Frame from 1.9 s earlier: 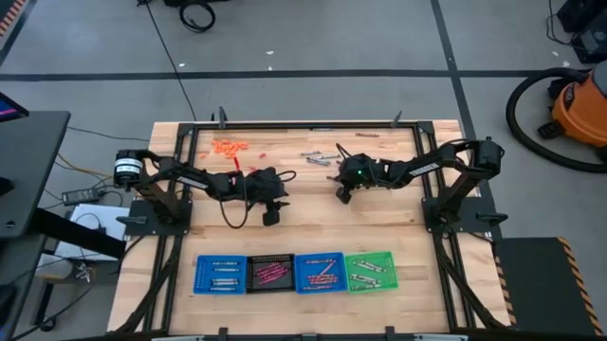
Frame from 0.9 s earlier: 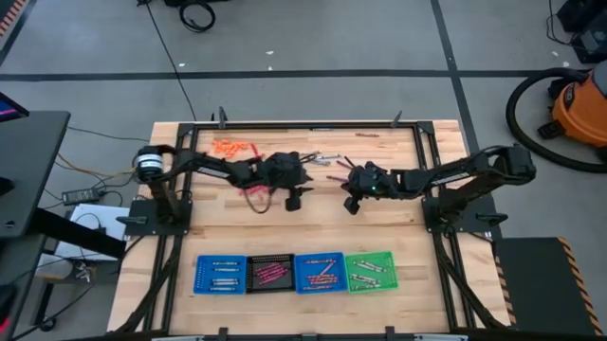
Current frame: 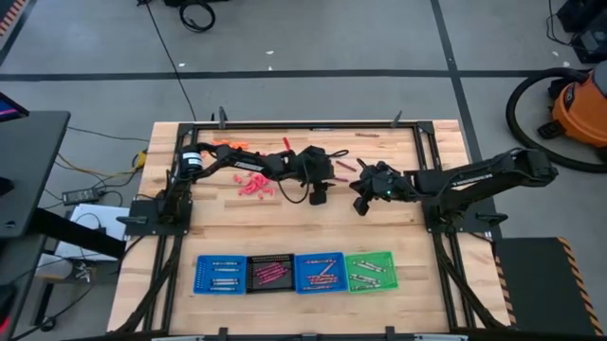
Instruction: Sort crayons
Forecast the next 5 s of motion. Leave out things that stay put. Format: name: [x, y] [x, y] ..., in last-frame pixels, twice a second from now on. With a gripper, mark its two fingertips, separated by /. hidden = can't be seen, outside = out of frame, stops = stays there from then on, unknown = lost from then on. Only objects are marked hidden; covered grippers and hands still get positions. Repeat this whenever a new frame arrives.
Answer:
magenta crayon: [337, 179] [337, 179] [337, 179] [337, 179] [336, 179] [333, 180] [327, 186] [310, 216] [292, 246] [277, 269] [275, 271]
robot's left gripper: [335, 177]/[335, 185] [338, 174]/[338, 182] [344, 173]/[345, 181] [338, 178]/[338, 186] [337, 181]/[337, 186] [337, 183]/[337, 184] [328, 183]/[328, 184] [313, 214]/[313, 215] [292, 243]/[292, 244] [275, 264]/[275, 265] [274, 262]/[274, 269]

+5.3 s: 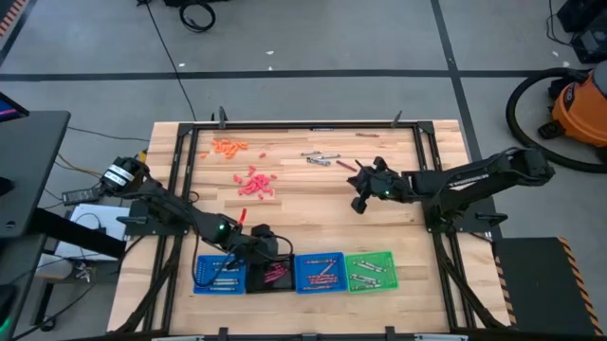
robot's left gripper: [276, 261]/[275, 270] [278, 252]/[276, 261] [279, 242]/[277, 251] [280, 237]/[278, 246] [278, 236]/[277, 246] [277, 236]/[276, 245] [279, 230]/[278, 239] [289, 198]/[289, 207] [292, 180]/[293, 188] [305, 170]/[306, 178] [307, 158]/[308, 165]
robot's right gripper: [348, 181]/[349, 179] [343, 169]/[344, 168] [343, 166]/[345, 163] [342, 167]/[347, 161] [345, 166]/[346, 166] [346, 166]/[346, 166] [345, 161]/[345, 161] [349, 155]/[350, 154] [344, 164]/[345, 163] [337, 171]/[338, 170] [334, 173]/[335, 171]

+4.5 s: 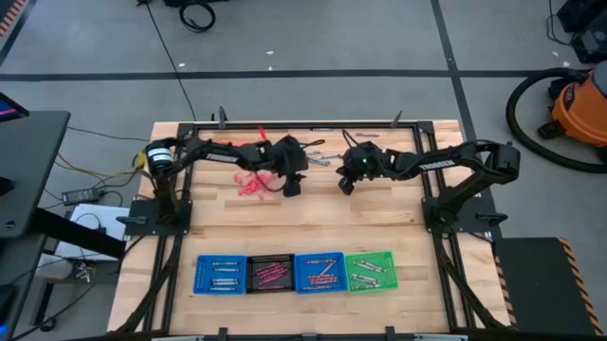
robot's left gripper: [305, 170]/[306, 178] [307, 158]/[308, 165] [305, 155]/[305, 162] [306, 151]/[307, 159] [306, 151]/[307, 158] [305, 152]/[306, 159] [303, 154]/[304, 157] [302, 154]/[303, 156] [301, 151]/[301, 153] [304, 157]/[304, 159] [313, 162]/[313, 163]
robot's right gripper: [337, 171]/[338, 170] [334, 173]/[335, 171] [332, 172]/[334, 170] [331, 171]/[332, 169] [329, 173]/[330, 171] [329, 174]/[329, 173] [329, 175]/[331, 174] [330, 176]/[331, 174] [330, 176]/[331, 174] [340, 181]/[341, 179] [351, 180]/[353, 178]

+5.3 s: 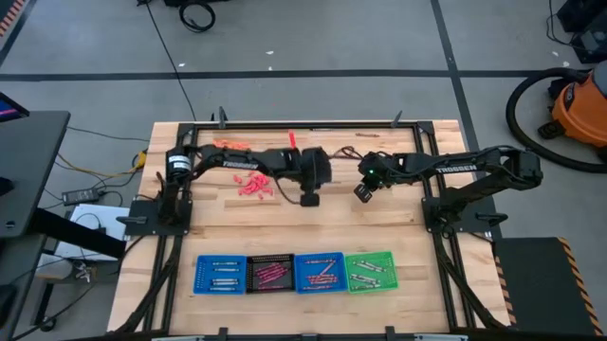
gray crayon: hidden hidden [357, 234] [366, 250] [371, 266] [369, 273] [363, 275] stops
robot's left gripper: [322, 180]/[322, 182] [337, 208]/[337, 210] [350, 236]/[350, 238] [356, 249]/[356, 251] [366, 266]/[366, 268] [361, 270]/[361, 272] [358, 267]/[356, 274] [345, 244]/[344, 248] [337, 225]/[337, 225] [321, 198]/[321, 199] [315, 175]/[315, 176]
robot's right gripper: [362, 181]/[363, 180] [370, 176]/[372, 175] [372, 172]/[374, 171] [372, 173]/[374, 172] [371, 173]/[373, 172] [371, 173]/[373, 172] [371, 174]/[373, 172] [370, 173]/[372, 172] [369, 173]/[371, 172] [367, 173]/[369, 171] [365, 169]/[366, 168]

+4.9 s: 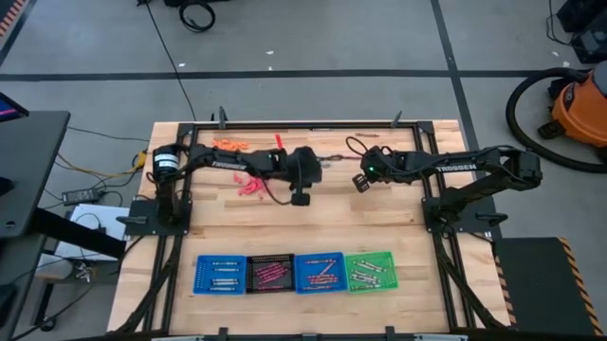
robot's left gripper: [316, 180]/[316, 181] [311, 159]/[311, 160] [317, 157]/[317, 159] [314, 158]/[314, 165] [318, 160]/[318, 169] [315, 162]/[315, 170] [316, 162]/[316, 170] [308, 163]/[308, 171] [304, 172]/[305, 180] [300, 183]/[300, 191] [299, 183]/[299, 192]
robot's right gripper: [366, 171]/[367, 169] [360, 168]/[361, 166] [357, 170]/[359, 169] [357, 170]/[358, 169] [357, 170]/[358, 168] [360, 168]/[362, 167] [351, 178]/[352, 176] [349, 163]/[351, 162] [347, 158]/[350, 153] [348, 159]/[352, 153] [352, 161]/[353, 160]

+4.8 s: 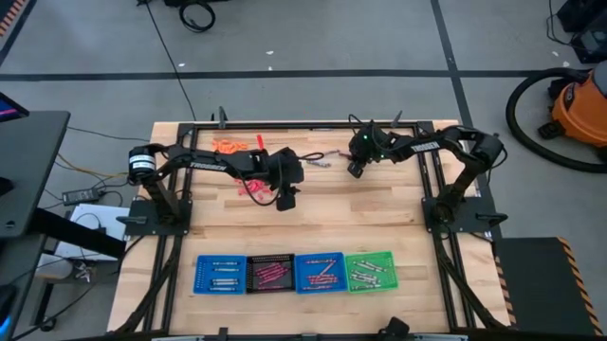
magenta crayon: [348, 156] [347, 164] [339, 174] [331, 184] [329, 188] [331, 187] [333, 186] [328, 190] [321, 196] [312, 212] [297, 244]
robot's left gripper: [299, 183]/[300, 191] [305, 185]/[305, 194] [308, 181]/[310, 192] [316, 176]/[317, 191] [316, 181]/[318, 194] [326, 181]/[329, 193] [325, 184]/[327, 191] [325, 190]/[325, 191] [321, 193]/[321, 194] [310, 205]/[310, 206] [293, 242]/[293, 243]
robot's right gripper: [350, 159]/[353, 155] [352, 165]/[352, 165] [341, 174]/[342, 174] [330, 182]/[330, 182] [334, 182]/[334, 180] [337, 185]/[338, 183] [340, 182]/[341, 180] [346, 185]/[347, 182] [350, 190]/[351, 187] [350, 193]/[351, 191] [349, 195]/[350, 192]

